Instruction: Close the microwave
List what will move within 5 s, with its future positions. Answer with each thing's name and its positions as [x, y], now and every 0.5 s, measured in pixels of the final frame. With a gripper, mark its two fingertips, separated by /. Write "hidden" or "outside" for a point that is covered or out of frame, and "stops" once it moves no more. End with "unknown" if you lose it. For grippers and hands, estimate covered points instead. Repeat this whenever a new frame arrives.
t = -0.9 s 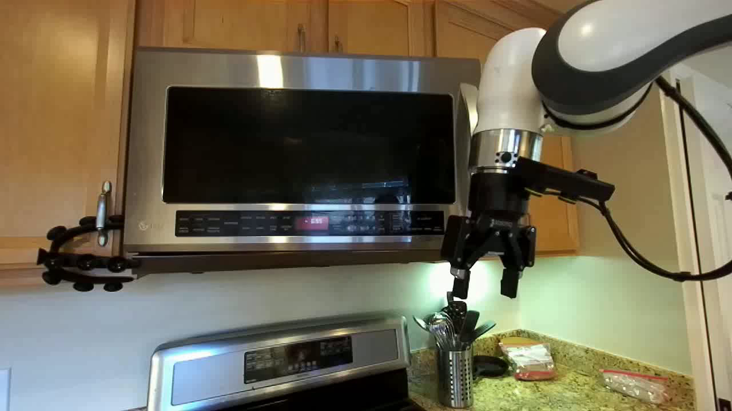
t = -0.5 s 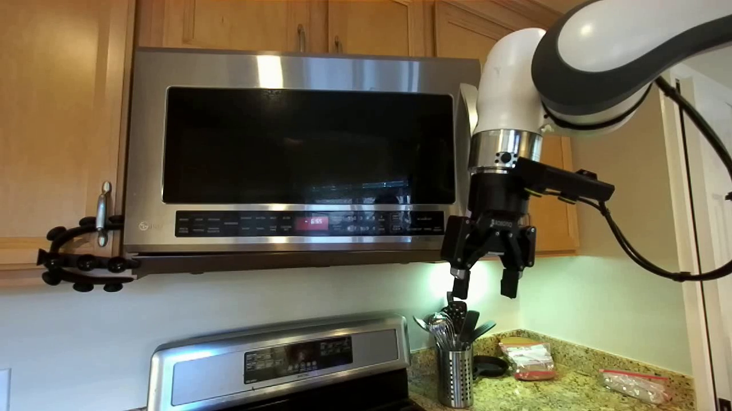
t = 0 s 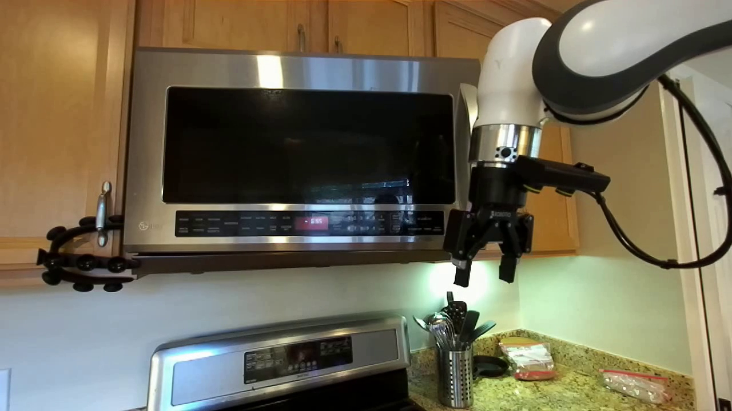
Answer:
gripper: [503, 279]/[462, 283] [472, 237]/[452, 239] [459, 217]/[457, 218] [460, 213]/[458, 213] [455, 217]/[453, 217] [442, 229]/[440, 230] [433, 232]/[431, 232] [439, 235]/[437, 235] [441, 236]/[433, 236] [447, 267]/[423, 265] [454, 256]/[452, 256]

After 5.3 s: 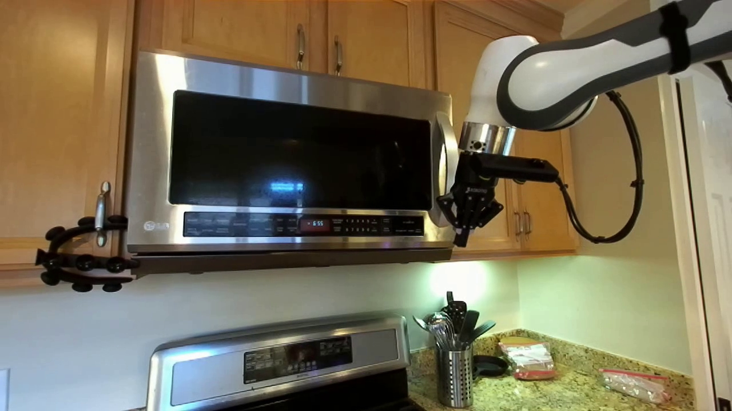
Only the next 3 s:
gripper: [460, 244]/[459, 244] [460, 246]/[455, 245] [473, 225]/[455, 225] [445, 222]/[444, 222] [435, 223]/[433, 223] [430, 226]/[428, 226] [429, 229]/[418, 228]

